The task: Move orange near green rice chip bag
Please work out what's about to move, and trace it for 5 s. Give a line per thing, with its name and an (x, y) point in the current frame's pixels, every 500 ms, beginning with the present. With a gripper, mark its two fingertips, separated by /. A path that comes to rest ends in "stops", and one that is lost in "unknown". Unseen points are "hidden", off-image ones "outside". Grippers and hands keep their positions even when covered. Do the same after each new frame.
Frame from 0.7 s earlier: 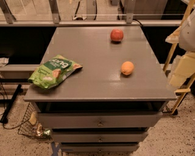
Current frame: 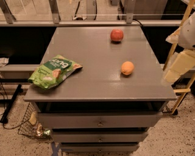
orange: (127, 68) (127, 68) (127, 68) (127, 68) (127, 68) (127, 68) (127, 68) (127, 66) (127, 59) (121, 57) (101, 67)
robot gripper: (164, 84)/(167, 40) (153, 82)/(161, 43) (143, 80)/(156, 47) (133, 79)/(149, 50) (127, 79)/(142, 51) (123, 78)/(134, 55) (123, 76)/(129, 61) (123, 73)/(127, 61) (124, 66)/(128, 54) (118, 65)/(121, 53) (99, 75)/(102, 61)

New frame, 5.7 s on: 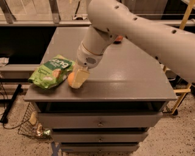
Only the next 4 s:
orange: (75, 80) (69, 74) (68, 71) (69, 71) (69, 72) (69, 72) (72, 73) (74, 75) (74, 77)
robot gripper: (75, 87)/(76, 73) (69, 82)/(70, 67) (68, 79)/(69, 64) (69, 79)/(70, 65) (69, 79)/(70, 65) (69, 80)/(70, 65) (70, 87)/(69, 56) (73, 87)/(73, 52) (85, 83)/(84, 45)

